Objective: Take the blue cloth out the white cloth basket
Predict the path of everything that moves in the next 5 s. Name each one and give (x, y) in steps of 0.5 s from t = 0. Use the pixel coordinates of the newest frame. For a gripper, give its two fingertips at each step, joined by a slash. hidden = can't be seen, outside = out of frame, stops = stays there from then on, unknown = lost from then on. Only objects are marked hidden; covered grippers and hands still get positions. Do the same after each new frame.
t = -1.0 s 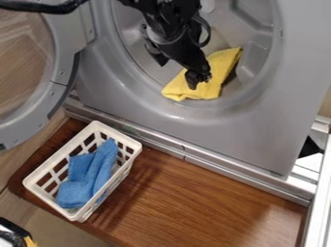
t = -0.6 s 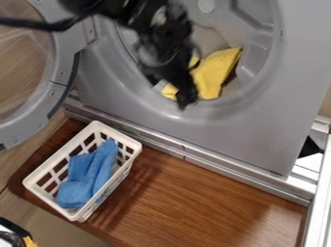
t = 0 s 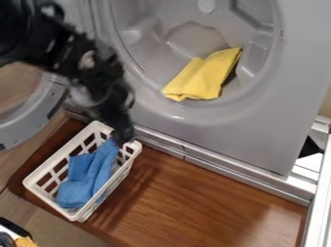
blue cloth: (87, 175) (87, 175) (86, 172) (85, 169) (89, 163) (100, 148) (123, 123) (182, 151) (194, 189) (199, 203) (199, 212)
white plastic basket: (83, 170) (83, 170) (84, 168) (84, 167) (86, 164) (90, 160) stops
black robot gripper: (94, 122)/(119, 144) (73, 150)/(100, 173) (72, 165)/(97, 182) (79, 171)/(94, 180) (88, 165)/(93, 168) (98, 143)/(103, 145) (119, 117)/(124, 120) (173, 145)/(178, 148) (190, 184)/(196, 186) (195, 195)/(206, 200) (187, 192)/(213, 205)

